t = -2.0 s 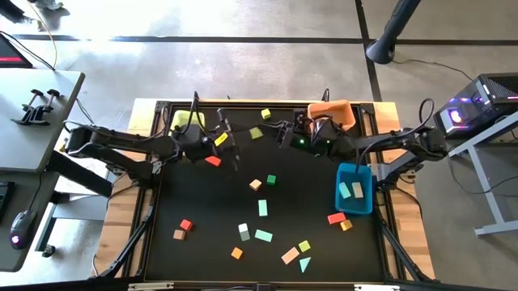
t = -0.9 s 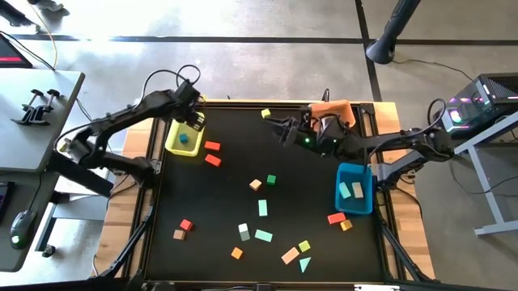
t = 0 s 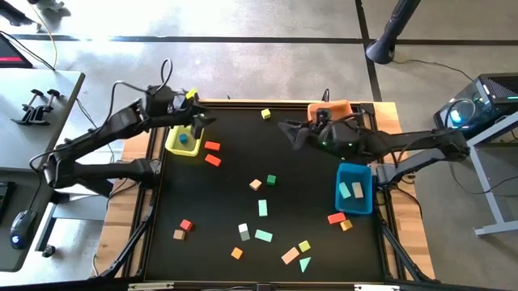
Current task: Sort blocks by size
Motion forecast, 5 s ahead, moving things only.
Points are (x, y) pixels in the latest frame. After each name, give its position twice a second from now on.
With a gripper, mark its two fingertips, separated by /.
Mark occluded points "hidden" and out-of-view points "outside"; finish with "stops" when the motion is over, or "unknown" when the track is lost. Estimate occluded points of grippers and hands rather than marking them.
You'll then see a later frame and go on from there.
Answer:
dark green cube: (271, 179) (271, 179) (271, 179) (270, 179) (259, 189) (244, 203) stops
left gripper: (209, 109)/(215, 120) (216, 129)/(218, 141) (221, 135)/(218, 150) (225, 139)/(219, 155) (225, 140)/(220, 155) (227, 137)/(222, 153) (229, 133)/(225, 149) (229, 157)/(223, 172) (234, 171)/(227, 185) (242, 174)/(236, 187) (249, 177)/(246, 189)
right gripper: (278, 124)/(283, 138) (268, 157)/(263, 167) (269, 167)/(269, 179) (269, 174)/(272, 186) (270, 162)/(276, 172) (274, 141)/(283, 150) (273, 133)/(284, 142) (278, 138)/(288, 148) (282, 139)/(290, 149) (283, 134)/(291, 145) (285, 129)/(293, 141)

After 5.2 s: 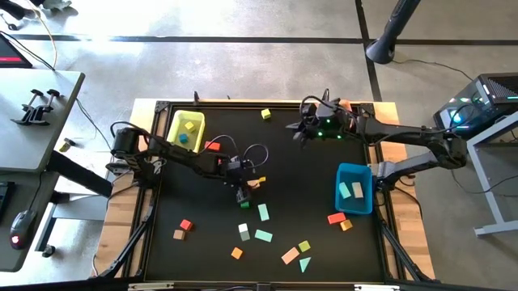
short tan block: (253, 184) (259, 173) (263, 161) (265, 148) (265, 151) (310, 117) (319, 114) (315, 119) stops
left gripper: (253, 178)/(249, 190) (261, 168)/(257, 179) (264, 156)/(262, 167) (264, 143)/(263, 154) (264, 145)/(262, 156) (258, 145)/(254, 159) (258, 147)/(254, 162) (258, 149)/(254, 163) (257, 150)/(254, 164) (253, 173)/(247, 187) (242, 210)/(234, 222)
right gripper: (286, 127)/(293, 140) (285, 139)/(292, 150) (278, 143)/(284, 155) (266, 142)/(270, 157) (265, 147)/(269, 156) (308, 113)/(308, 125) (316, 109)/(319, 121) (300, 129)/(307, 140) (284, 162)/(293, 170) (286, 187)/(296, 195) (296, 215)/(308, 225)

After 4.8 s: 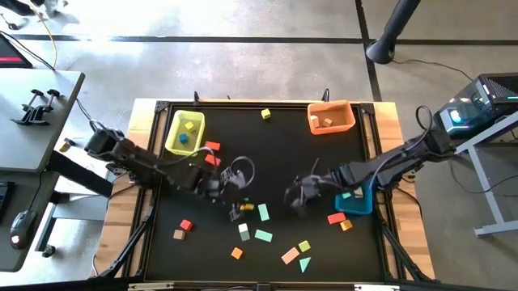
long tan block: (290, 255) (290, 255) (290, 255) (290, 255) hidden hidden hidden hidden hidden (355, 201) (355, 201)
yellow-green cube: (304, 246) (304, 246) (304, 246) hidden hidden hidden hidden (319, 235) stops
mint triangular block: (304, 264) (304, 264) (304, 264) (304, 264) hidden (330, 261) stops
left gripper: (246, 203)/(238, 216) (236, 221)/(227, 231) (233, 225)/(223, 235) (236, 222)/(226, 233) (230, 234)/(219, 243) (230, 233)/(219, 243) (231, 231)/(220, 241) stops
right gripper: (289, 202)/(299, 212) (308, 235)/(320, 245) (299, 247)/(312, 257) (289, 244)/(301, 256) (284, 252)/(296, 261) (284, 253)/(292, 262) (315, 224)/(322, 232) (324, 209)/(331, 217) (301, 217)/(309, 225) (277, 224)/(287, 232) (263, 220)/(274, 227)

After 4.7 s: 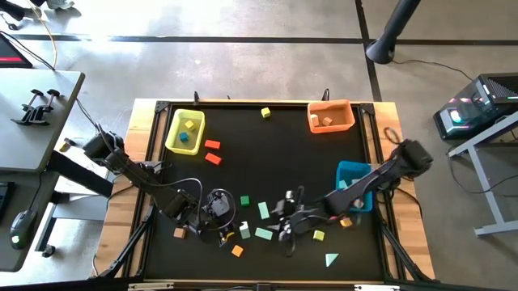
left gripper: (231, 230)/(220, 240) (228, 227)/(217, 237) (226, 226)/(216, 236) (232, 221)/(222, 232) (246, 213)/(234, 224) (251, 208)/(238, 215) (253, 207)/(239, 213) (253, 205)/(238, 210) (253, 202)/(238, 206) (250, 202)/(239, 205) (239, 189)/(231, 193)
right gripper: (268, 227)/(278, 235) (260, 215)/(272, 221) (258, 209)/(269, 214) (260, 206)/(270, 213) (265, 202)/(274, 213) (274, 200)/(283, 212) (276, 199)/(285, 212) (277, 197)/(286, 210) (282, 190)/(290, 203) (282, 189)/(290, 202) (280, 187)/(289, 199)

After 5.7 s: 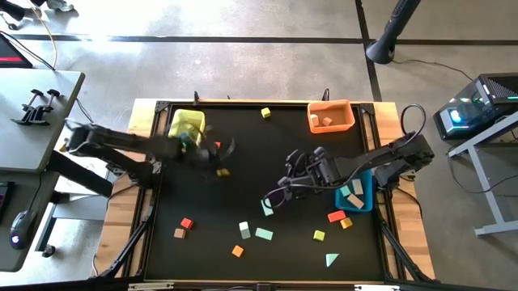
left gripper: (222, 165)/(215, 172) (204, 134)/(196, 140) (201, 128)/(192, 135) (216, 130)/(206, 142) (208, 133)/(197, 146) (191, 153)/(178, 163) (198, 191)/(182, 199) (201, 219)/(184, 225) (198, 225)/(181, 230) (195, 223)/(180, 228) (194, 220)/(181, 228)
right gripper: (278, 183)/(287, 195) (279, 155)/(287, 167) (280, 142)/(290, 152) (268, 147)/(279, 157) (255, 155)/(263, 168) (269, 158)/(279, 169) (281, 178)/(292, 189) (286, 199)/(298, 209) (286, 208)/(298, 216) stops

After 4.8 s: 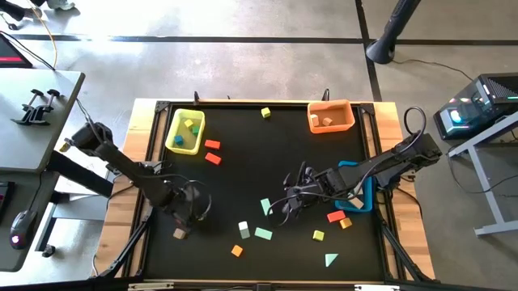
red block: hidden hidden hidden hidden hidden (231, 202) (247, 189) (262, 186) (263, 187) (285, 180) (313, 171)
left gripper: (194, 221)/(181, 228) (193, 220)/(181, 228) (192, 223)/(181, 224) (191, 225)/(180, 224) (207, 216)/(199, 218) (231, 198)/(227, 207) (247, 184)/(242, 192) (262, 181)/(257, 189) (262, 181)/(257, 189) (258, 175)/(249, 186) (252, 167)/(240, 182)
right gripper: (282, 209)/(295, 217) (282, 209)/(295, 216) (282, 209)/(295, 216) (282, 209)/(295, 216) (277, 200)/(287, 210) (269, 186)/(274, 200) (262, 179)/(264, 196) (262, 178)/(265, 195) (266, 181)/(264, 193) (289, 176)/(284, 185) (317, 167)/(312, 176)

